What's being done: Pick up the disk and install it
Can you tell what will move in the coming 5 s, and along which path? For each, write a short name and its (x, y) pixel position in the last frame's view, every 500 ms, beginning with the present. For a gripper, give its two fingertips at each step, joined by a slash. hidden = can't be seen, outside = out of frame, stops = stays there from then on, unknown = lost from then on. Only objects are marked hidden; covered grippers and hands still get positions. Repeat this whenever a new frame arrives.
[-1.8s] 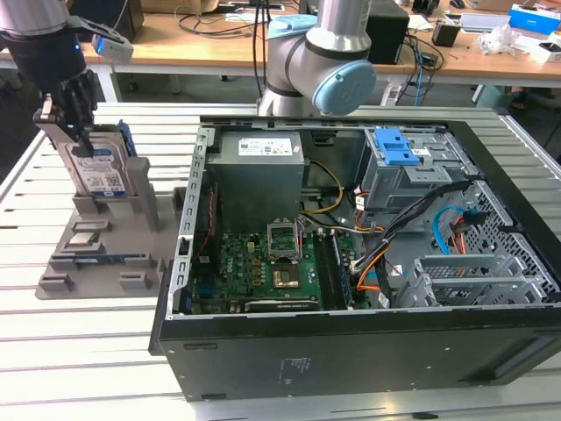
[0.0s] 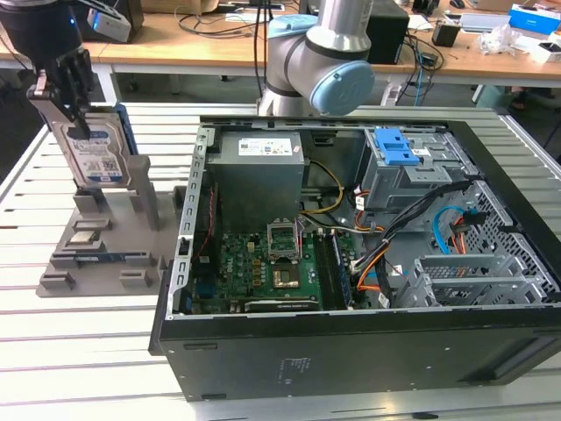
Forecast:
hard drive in blue caddy: (95, 148) (90, 134) (85, 120) (80, 103) (75, 87) (72, 74) (68, 64) (65, 52) (62, 39) (59, 27) (57, 29)
black two-finger gripper: (79, 139)/(82, 132) (74, 123)/(78, 116) (68, 107)/(72, 101) (60, 88)/(66, 82) (54, 70)/(59, 63) (48, 55)/(53, 49) (43, 44)/(49, 38) (39, 30)/(46, 25) (36, 17)/(42, 13) (32, 3)/(39, 0) (31, 5)/(37, 1)

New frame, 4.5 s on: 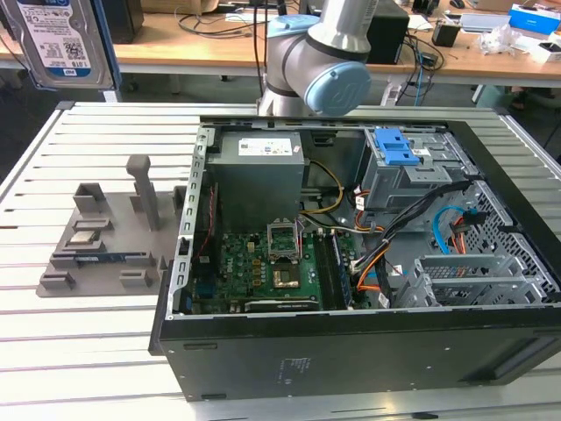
hard drive in blue caddy: (59, 27) (57, 29) (56, 30) (56, 31) (63, 31) (79, 31) (98, 32) (118, 32) (139, 32) (160, 32) (177, 33)
black two-finger gripper: (32, 3)/(39, 0) (31, 5)/(37, 1) (30, 7)/(36, 2) (30, 8)/(36, 3) (37, 8)/(43, 3) (56, 8)/(61, 3) (77, 9)/(82, 4) (99, 10)/(103, 5) (120, 11)/(124, 6) (141, 12)/(145, 6) (160, 13)/(163, 7)

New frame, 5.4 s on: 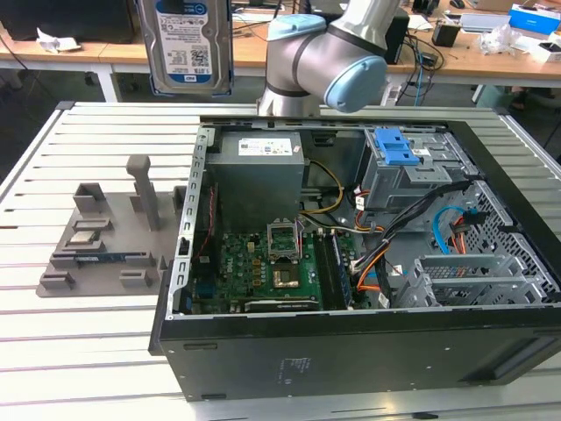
hard drive in blue caddy: (188, 33) (201, 33) (215, 34) (231, 34) (246, 34) (259, 35) (275, 35) (293, 36) (310, 36) (325, 37) (341, 37)
black two-finger gripper: (172, 13)/(174, 8) (186, 13)/(188, 8) (201, 13)/(204, 8) (218, 14)/(220, 9) (236, 15)/(237, 9) (250, 15)/(251, 10) (266, 16)/(267, 11) (287, 17)/(287, 11) (304, 17)/(304, 12) (321, 18)/(320, 13) (338, 19)/(336, 13)

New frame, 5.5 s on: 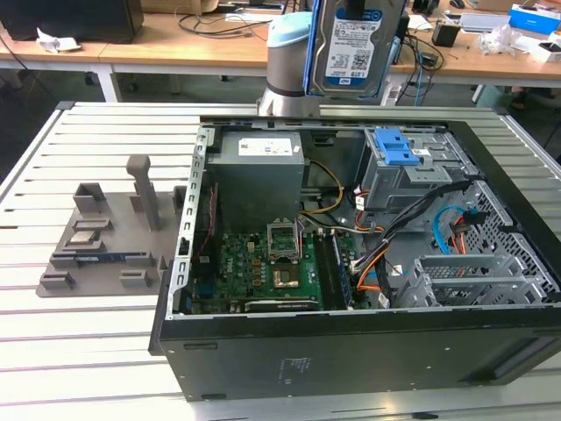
hard drive in blue caddy: (357, 38) (357, 38) (359, 42) (362, 46) (366, 53) (369, 59) (373, 66) (377, 72) (381, 79) (385, 84) (389, 90)
black two-finger gripper: (354, 19)/(352, 14) (354, 20)/(352, 15) (356, 23)/(354, 17) (358, 27)/(356, 22) (362, 34)/(360, 28) (366, 40)/(363, 34) (370, 47)/(367, 40) (374, 53)/(371, 46) (378, 59)/(374, 52) (382, 65)/(378, 58) (386, 72)/(381, 65)

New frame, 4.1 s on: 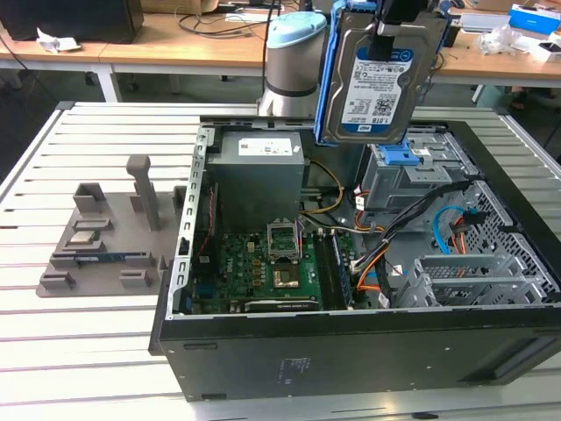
hard drive in blue caddy: (381, 80) (385, 85) (390, 91) (394, 96) (399, 107) (405, 116) (411, 126) (416, 137) (421, 145) (426, 154) (430, 162)
black two-finger gripper: (379, 60)/(375, 54) (382, 67)/(379, 60) (386, 73)/(382, 66) (390, 79)/(386, 72) (396, 89)/(391, 81) (401, 98)/(397, 90) (407, 109)/(402, 100) (413, 119)/(408, 110) (418, 128)/(413, 119) (423, 137)/(418, 128) (429, 146)/(423, 137)

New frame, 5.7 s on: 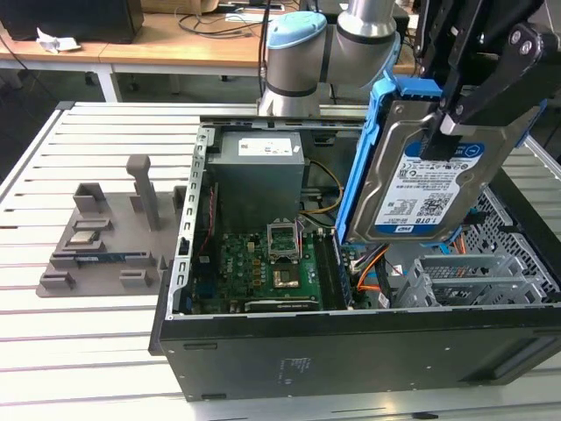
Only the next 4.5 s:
hard drive in blue caddy: (437, 174) (469, 175) (498, 177) (524, 182) (543, 192) (546, 199) (547, 203) (545, 207) (542, 213) (536, 223)
black two-finger gripper: (436, 160)/(430, 149) (471, 162)/(464, 151) (504, 163)/(496, 153) (533, 169)/(524, 158) (552, 181)/(543, 170) (555, 189)/(545, 179) (555, 192)/(545, 182) (553, 197)/(543, 187) (549, 204)/(539, 194) (541, 213)/(532, 203)

